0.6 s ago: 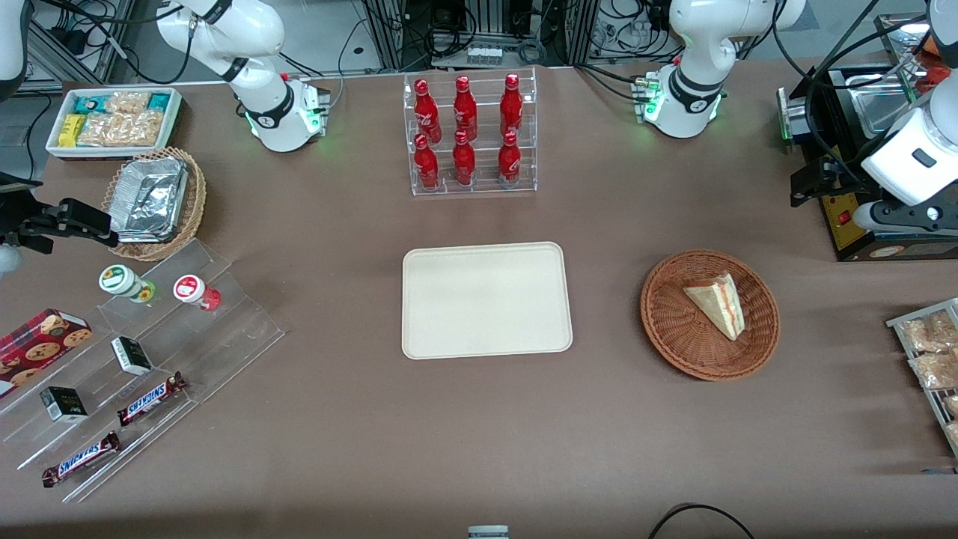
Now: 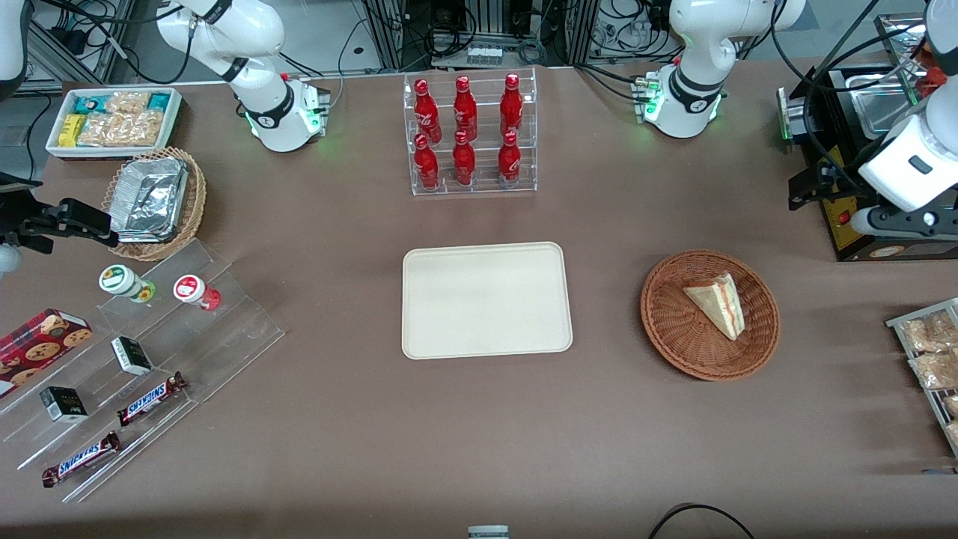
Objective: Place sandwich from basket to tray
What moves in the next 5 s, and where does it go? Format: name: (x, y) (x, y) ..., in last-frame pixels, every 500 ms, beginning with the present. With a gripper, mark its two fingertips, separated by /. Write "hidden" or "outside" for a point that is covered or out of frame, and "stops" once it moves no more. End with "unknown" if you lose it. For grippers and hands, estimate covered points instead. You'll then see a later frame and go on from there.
triangular sandwich: (718, 304) (718, 304) (718, 304) (718, 304) (718, 304) (718, 304) (718, 304) (718, 304) (719, 304) (723, 301) (693, 301)
gripper: (793, 205)/(855, 209) (769, 241)/(825, 242) (754, 272)/(802, 264) (741, 291)/(779, 269) (729, 301)/(760, 275) (721, 298)/(751, 273) (715, 300)/(744, 276) (708, 301)/(734, 279) (712, 296)/(723, 286) (719, 285)/(724, 281) (707, 283)/(713, 279)

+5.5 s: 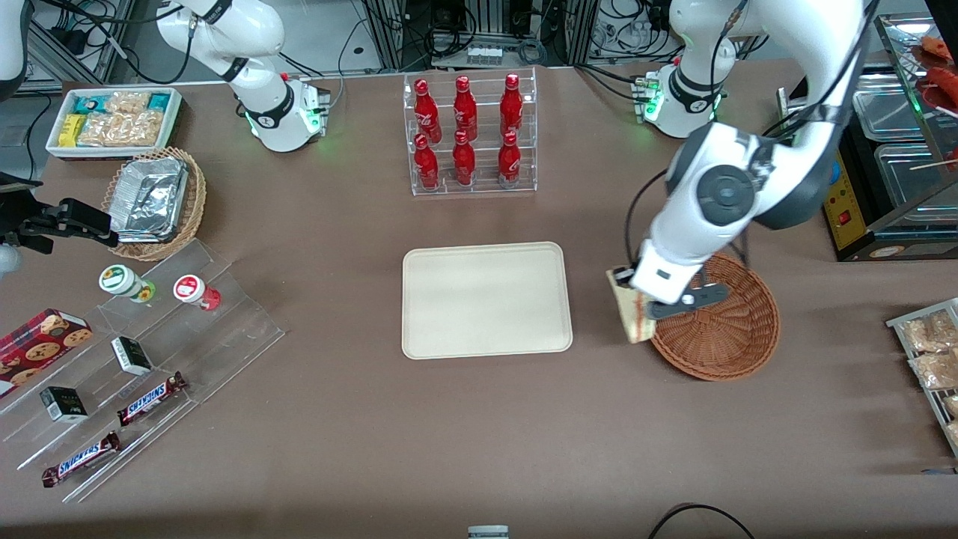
triangular sandwich: (633, 305) (549, 311) (495, 306) (486, 307) stops
gripper: (632, 285)/(639, 283) (550, 285)/(558, 285) (495, 279)/(502, 279) (483, 288)/(490, 287) (482, 289)/(489, 288) (468, 289)/(499, 287) (460, 292)/(502, 288) (460, 288)/(505, 282) (505, 301)/(553, 289) (581, 319)/(633, 308) (660, 310)/(715, 304)

